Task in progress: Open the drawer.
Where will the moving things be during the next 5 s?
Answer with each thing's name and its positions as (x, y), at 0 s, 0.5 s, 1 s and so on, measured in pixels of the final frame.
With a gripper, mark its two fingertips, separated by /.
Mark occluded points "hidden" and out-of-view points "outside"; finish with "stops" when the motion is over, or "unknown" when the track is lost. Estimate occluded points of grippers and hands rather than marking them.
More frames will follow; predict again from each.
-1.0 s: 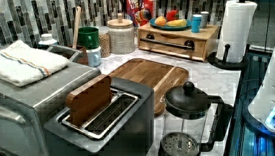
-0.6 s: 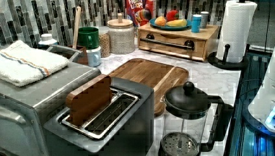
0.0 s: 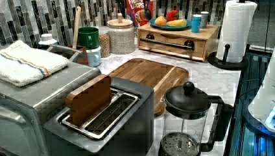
wooden drawer with black handle: (175, 41) (175, 41) (175, 41) (175, 41) (175, 41) (175, 41) (175, 41) (175, 41) (175, 41) (173, 43) (168, 47)
black robot gripper: (124, 18)/(145, 9) (132, 24)/(149, 17) (146, 31)/(159, 24) (157, 38)/(167, 30) (155, 38)/(165, 31) (154, 48)/(164, 40) (155, 53)/(165, 45) (155, 54)/(165, 46) (156, 55)/(166, 47) (151, 58)/(162, 51) (145, 65)/(156, 56)

